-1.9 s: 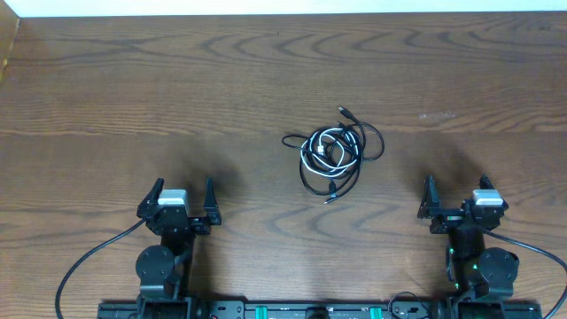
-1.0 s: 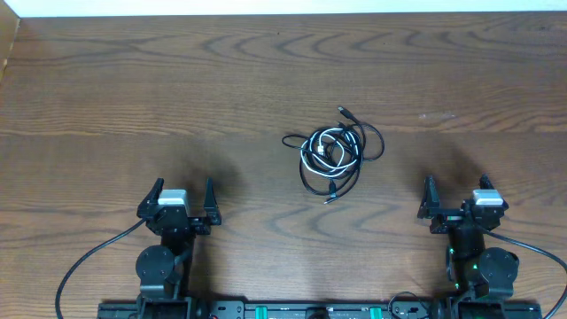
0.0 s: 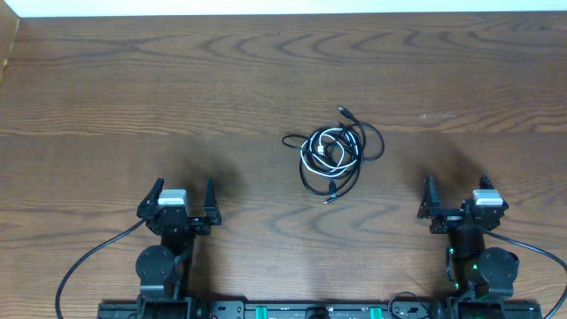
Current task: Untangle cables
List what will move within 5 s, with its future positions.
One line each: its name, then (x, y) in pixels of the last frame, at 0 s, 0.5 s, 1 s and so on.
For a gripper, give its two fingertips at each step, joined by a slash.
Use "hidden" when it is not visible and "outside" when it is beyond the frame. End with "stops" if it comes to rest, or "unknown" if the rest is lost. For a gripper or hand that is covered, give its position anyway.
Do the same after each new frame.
robot's left gripper: (163, 180)/(209, 180) (163, 180)/(209, 180) (163, 180)/(209, 180) (163, 180)/(209, 180) (163, 180)/(209, 180) (164, 179)/(209, 179) (161, 176)/(207, 176) (158, 158)/(205, 157) (162, 154)/(207, 151) (161, 158)/(207, 155) (159, 168)/(205, 160)

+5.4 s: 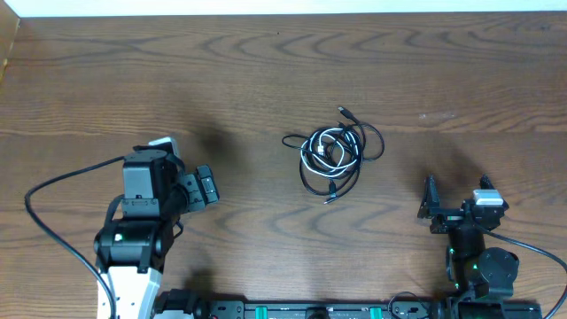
robot's left gripper: (166, 183)/(209, 172) (172, 186)/(214, 175) (176, 175)/(216, 162) (189, 163)/(224, 147) (217, 147)/(249, 133) (243, 148)/(277, 136) (244, 161)/(278, 149) (243, 163)/(277, 150) (238, 182)/(274, 171) (259, 164)/(295, 157) (282, 150)/(315, 145)

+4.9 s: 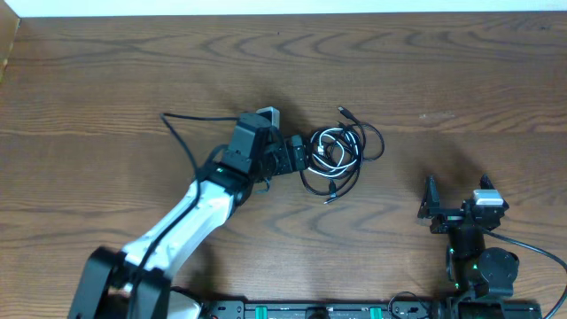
black cable: (336, 155) (336, 156) (331, 163) (321, 174) (315, 175) (309, 169) (301, 163) (300, 167) (305, 172) (312, 176) (318, 181)
white cable: (330, 152) (330, 153) (324, 162) (314, 173) (307, 175) (302, 168) (298, 161) (300, 166) (306, 170) (313, 174) (318, 178)
robot's left gripper: (278, 151)/(312, 146) (297, 164)/(325, 162) (305, 164)/(307, 164) (284, 177)/(286, 177) (281, 180)/(282, 180) (281, 158)/(283, 159) (280, 153)/(282, 154) (280, 159)/(282, 159) (279, 161)/(281, 161) (284, 164)/(286, 165) (301, 168)/(302, 168)

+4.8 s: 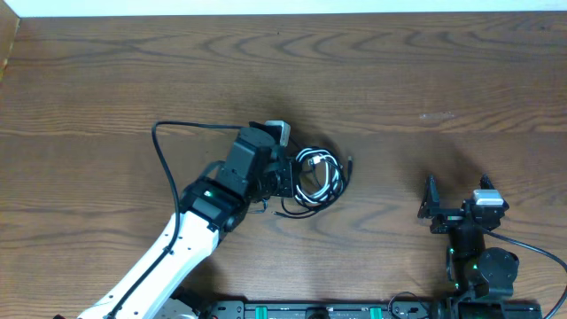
robot's right gripper: (429, 177)/(478, 177) (429, 177)/(478, 177) (429, 177)/(478, 177) (429, 177)/(478, 177) (429, 177)/(478, 177) (429, 177)/(478, 177) (412, 181)/(443, 179) (395, 193)/(413, 188) (387, 197)/(406, 197) (378, 196)/(399, 203) (376, 200)/(397, 211)

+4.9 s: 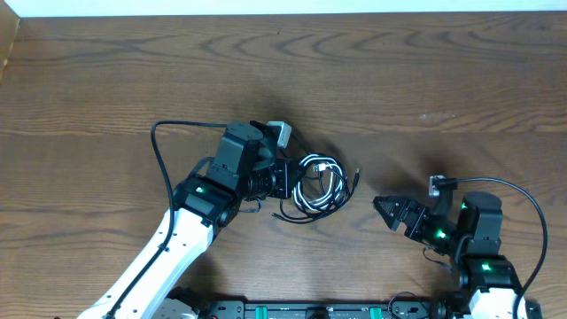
robot's right gripper: (375, 200)/(397, 211) (383, 196)/(408, 209) (387, 194)/(412, 209) (387, 194)/(413, 209) (387, 194)/(413, 209) (387, 194)/(413, 208) (381, 199)/(400, 219) (388, 189)/(417, 200) (389, 191)/(421, 198) (366, 196)/(395, 196) (345, 186)/(368, 191)

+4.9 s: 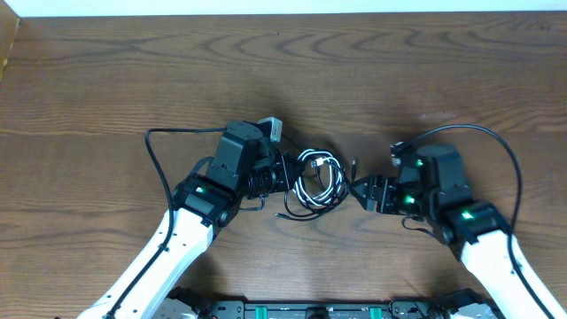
black cable: (318, 181) (319, 182) (323, 183) (337, 180) (351, 176) (359, 183) (357, 186) (350, 188) (347, 191) (349, 188) (352, 175)
white cable: (319, 177) (321, 179) (326, 180) (341, 179) (356, 178) (358, 182) (351, 185) (346, 188) (345, 192) (345, 190) (348, 178)
robot's left gripper: (301, 166)/(302, 166) (305, 166)/(306, 165) (313, 169)/(314, 169) (314, 171)/(315, 171) (311, 173)/(312, 173) (298, 175)/(299, 175) (271, 172)/(273, 171) (265, 172)/(267, 172) (247, 170)/(249, 170) stops
robot's right gripper: (350, 187)/(373, 190) (324, 190)/(346, 198) (332, 193)/(334, 194) (349, 195)/(351, 195) (390, 188)/(393, 189) (402, 195)/(404, 196) (400, 196)/(402, 196) (395, 196)/(397, 197) (395, 200)/(398, 200) (399, 195)/(401, 196) (406, 175)/(408, 176)

